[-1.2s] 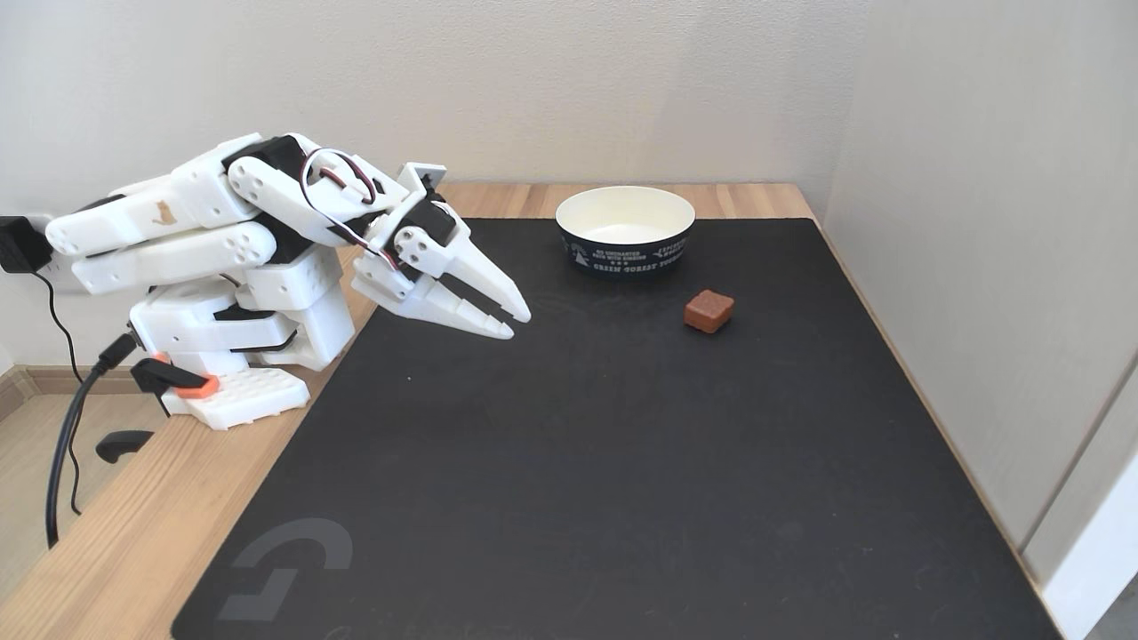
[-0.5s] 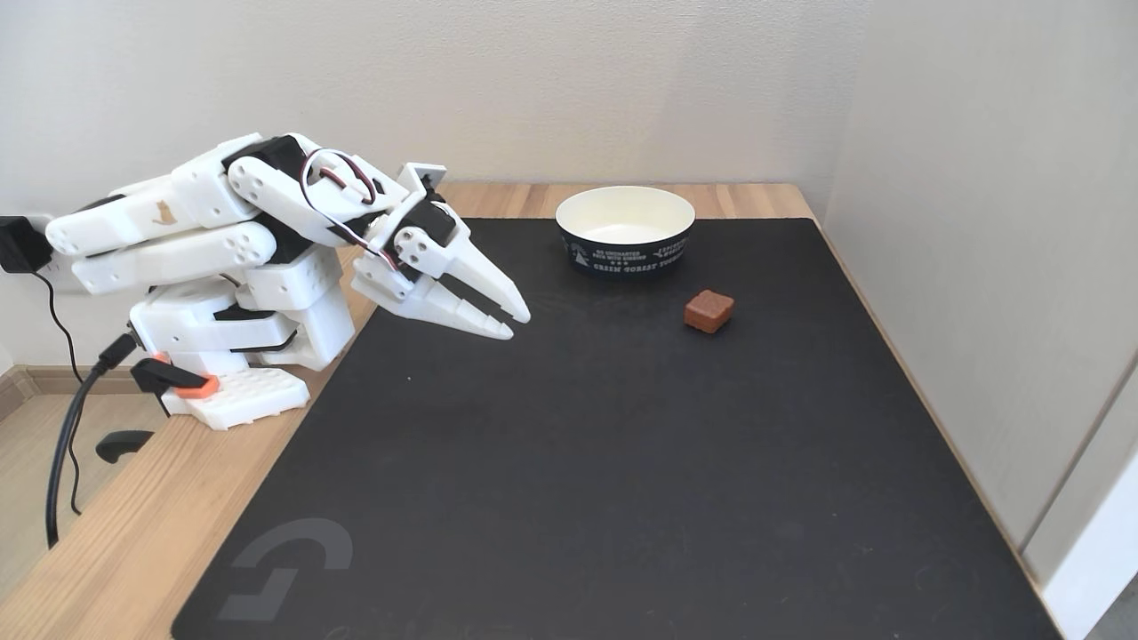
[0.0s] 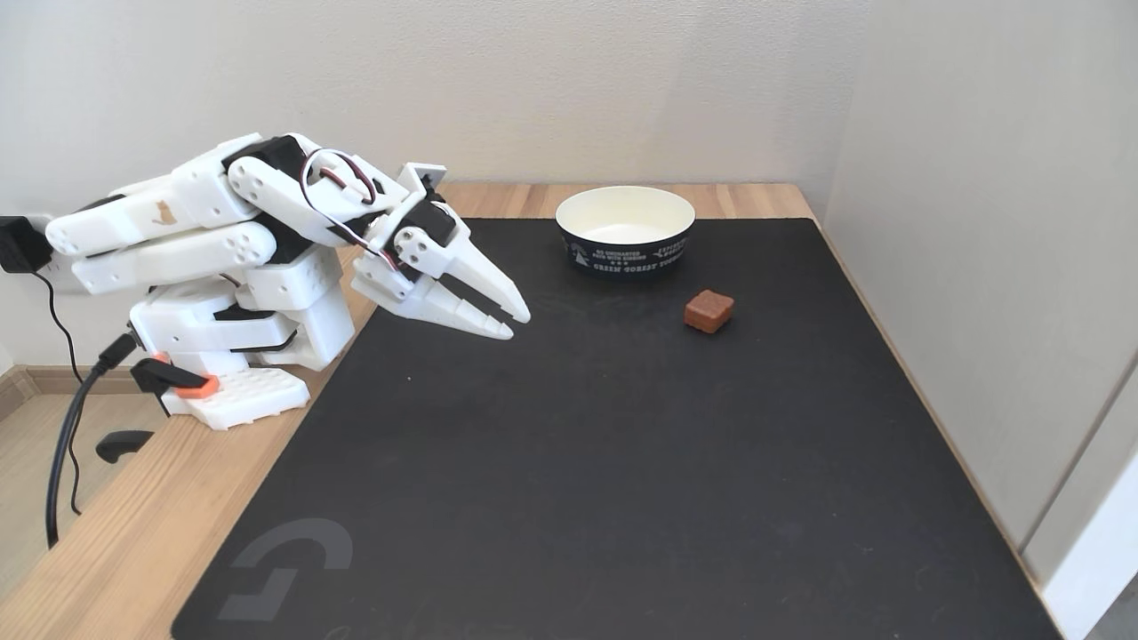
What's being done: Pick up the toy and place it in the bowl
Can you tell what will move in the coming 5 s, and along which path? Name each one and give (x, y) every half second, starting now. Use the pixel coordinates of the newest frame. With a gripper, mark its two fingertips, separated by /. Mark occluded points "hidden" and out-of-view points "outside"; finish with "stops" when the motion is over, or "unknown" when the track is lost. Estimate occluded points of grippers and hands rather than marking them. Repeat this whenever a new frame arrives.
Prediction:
small brown toy block: (709, 311) (709, 311) (709, 311) (709, 311) (709, 311) (709, 311) (709, 311) (709, 311) (713, 311) (724, 262) (699, 140)
gripper: (514, 334)/(517, 330) (515, 335)/(521, 326) (515, 334)/(558, 279) (510, 318)/(551, 275) (595, 254)/(652, 248) (670, 286)/(731, 298) (683, 317)/(737, 339) (696, 324)/(748, 347) (695, 328)/(701, 331) (722, 279)/(728, 280) (679, 157)/(685, 156)

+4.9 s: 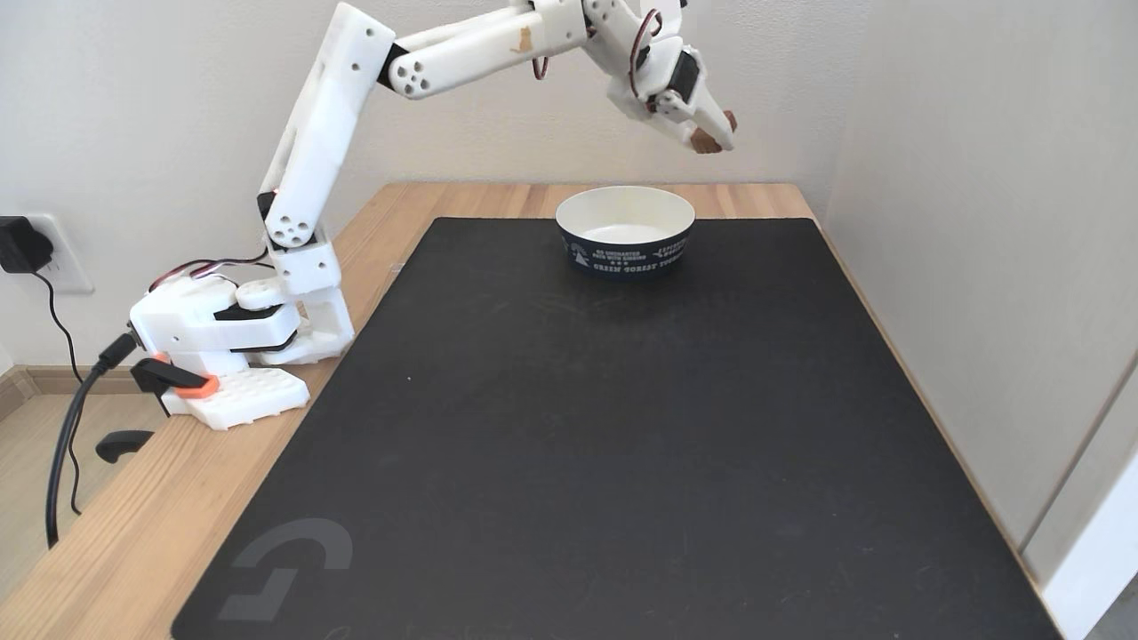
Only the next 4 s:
small brown toy block: (713, 132) (644, 174) (621, 180) (640, 223) (647, 240) stops
gripper: (706, 146)/(713, 145) (636, 181)/(642, 180) (611, 189)/(617, 189) (604, 209)/(626, 211) (667, 132)/(669, 131) (582, 237)/(583, 235) (533, 321)/(535, 320) (515, 331)/(516, 330) (515, 331)/(516, 330)

